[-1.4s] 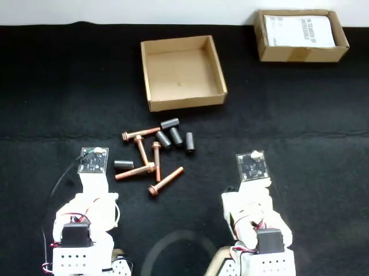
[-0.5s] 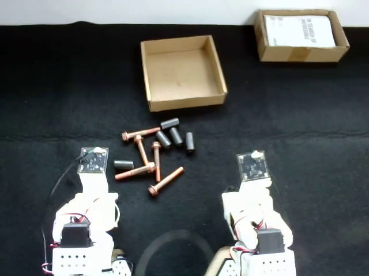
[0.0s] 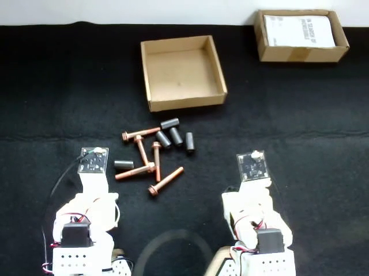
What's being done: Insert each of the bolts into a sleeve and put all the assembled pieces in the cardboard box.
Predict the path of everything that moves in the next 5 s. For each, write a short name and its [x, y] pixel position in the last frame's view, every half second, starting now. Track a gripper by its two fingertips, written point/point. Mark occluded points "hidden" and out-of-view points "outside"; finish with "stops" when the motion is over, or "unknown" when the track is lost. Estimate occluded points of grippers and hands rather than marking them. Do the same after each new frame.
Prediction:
left gripper: [99, 194]/[105, 194] [92, 189]/[98, 189] [85, 184]/[91, 184] [78, 179]/[84, 179] [85, 192]/[91, 192] [91, 200]/[96, 200] [91, 193]/[97, 193] [89, 185]/[95, 184] [89, 177]/[94, 176] [94, 173]/[100, 172] [98, 178]/[104, 177]
right gripper: [229, 187]/[236, 187] [229, 187]/[236, 187] [229, 187]/[236, 187] [229, 187]/[236, 187] [229, 187]/[236, 187] [229, 187]/[236, 187] [230, 185]/[236, 185] [230, 176]/[237, 176] [230, 167]/[239, 167] [221, 168]/[235, 164] [198, 155]/[212, 151]

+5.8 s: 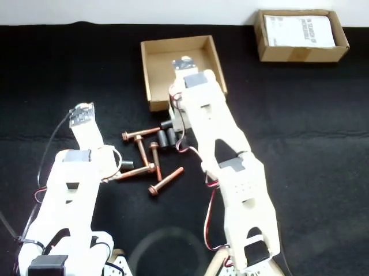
copper bolt: [165, 181] [165, 181] [165, 181] [165, 181] [165, 181] [165, 181] hidden hidden hidden hidden [161, 158]
copper bolt: [136, 171] [136, 171] [136, 171] [136, 171] [136, 171] [136, 171] [136, 171] [136, 169] [137, 163] [137, 156] [136, 156]
black sleeve: [123, 164] [123, 164] [123, 164] [123, 164] [123, 164] [123, 164] hidden hidden hidden hidden [121, 152]
left gripper: [100, 179]/[106, 178] [99, 179]/[105, 178] [99, 179]/[105, 178] [99, 179]/[105, 178] [98, 178]/[104, 176] [97, 175]/[103, 173] [124, 181]/[137, 184] [146, 182]/[164, 190] [146, 168]/[163, 175] [145, 154]/[163, 159] [142, 155]/[159, 161]
right gripper: [182, 144]/[197, 139] [171, 146]/[189, 140] [175, 150]/[189, 143] [179, 149]/[190, 144] [191, 138]/[201, 134] [211, 113]/[222, 110] [242, 146]/[253, 145] [267, 172]/[278, 172] [269, 168]/[280, 168] [270, 164]/[282, 164] [265, 161]/[276, 161]

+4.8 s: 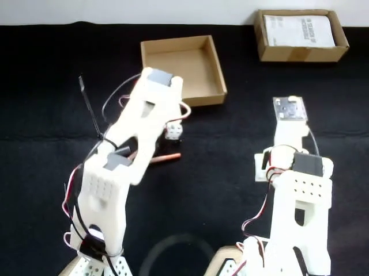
copper bolt: [161, 158] hidden [161, 158] [158, 158] [158, 158] [150, 163] [146, 172] [145, 160] [147, 142] [153, 136] [159, 131]
copper bolt: [137, 152] [133, 163] [133, 160] [133, 160] [133, 160] hidden hidden hidden [132, 152] hidden hidden
left gripper: [145, 145]/[163, 150] [137, 168]/[153, 178] [137, 160]/[155, 161] [140, 162]/[157, 164] [139, 161]/[155, 163] [127, 158]/[143, 160] [136, 167]/[147, 168] [138, 153]/[148, 154] [140, 134]/[151, 136] [147, 131]/[158, 133] [153, 128]/[164, 130]
right gripper: [271, 161]/[283, 161] [255, 162]/[267, 160] [247, 162]/[259, 159] [247, 162]/[259, 159] [244, 167]/[256, 165] [244, 166]/[255, 163] [245, 157]/[256, 155] [239, 138]/[252, 137] [225, 128]/[240, 126] [207, 139]/[222, 137] [188, 151]/[203, 148]

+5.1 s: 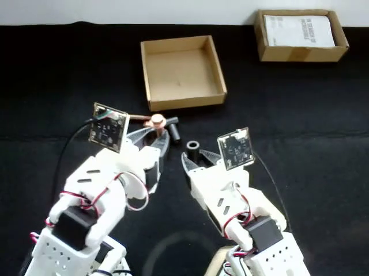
copper bolt: [160, 130] [176, 116] [191, 116] [189, 111] [193, 120] [194, 123] [195, 126] [197, 129] [196, 132] [189, 140] [191, 155]
left gripper: [155, 128]/[165, 130] [167, 112]/[181, 112] [184, 110]/[196, 111] [181, 104]/[194, 106] [186, 114]/[199, 116] [188, 117]/[200, 118] [189, 119]/[201, 121] [191, 122]/[202, 125] [191, 126]/[201, 129] [183, 134]/[197, 137] [169, 144]/[201, 152]

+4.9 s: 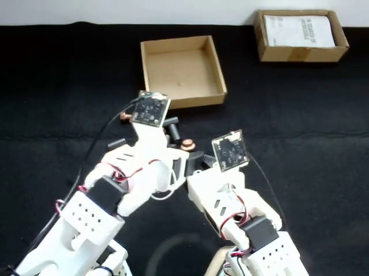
copper bolt: [189, 158] [203, 133] [213, 97] [210, 79] hidden hidden hidden hidden [204, 74] stops
black sleeve: [189, 155] [203, 129] [212, 93] [209, 75] hidden hidden hidden hidden [202, 71] stops
left gripper: [175, 144]/[204, 152] [148, 149]/[189, 159] [109, 148]/[144, 154] [71, 140]/[90, 134] [67, 150]/[84, 143] [64, 159]/[78, 152] [69, 178]/[82, 168] [73, 191]/[87, 181] stops
right gripper: [182, 159]/[197, 154] [194, 131]/[209, 129] [203, 97]/[218, 95] [201, 80]/[214, 76] [197, 78]/[210, 71] [193, 76]/[205, 66] [189, 71]/[206, 64] [168, 128]/[185, 121] [167, 140]/[184, 133] [169, 138]/[182, 133] [173, 126]/[183, 121]

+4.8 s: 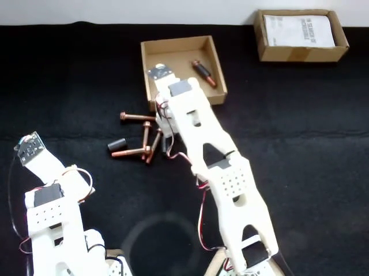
copper bolt: [132, 152] [132, 152] [132, 152] [132, 152] [132, 152] [132, 152] [132, 152] hidden hidden hidden [122, 156]
left gripper: [73, 191]/[87, 181] [73, 191]/[87, 181] [76, 188]/[90, 180] [87, 173]/[101, 175] [99, 157]/[113, 170] [108, 144]/[121, 159] [113, 139]/[123, 155] [120, 140]/[127, 158] [124, 141]/[129, 158] [124, 145]/[127, 158] [122, 141]/[126, 150]
right gripper: [171, 137]/[180, 133] [176, 108]/[187, 104] [186, 91]/[198, 87] [216, 124]/[231, 121] [246, 157]/[263, 155] [260, 175]/[276, 173] [262, 179]/[278, 178] [260, 177]/[277, 175] [260, 175]/[276, 173] [263, 168]/[279, 167] [250, 158]/[266, 157]

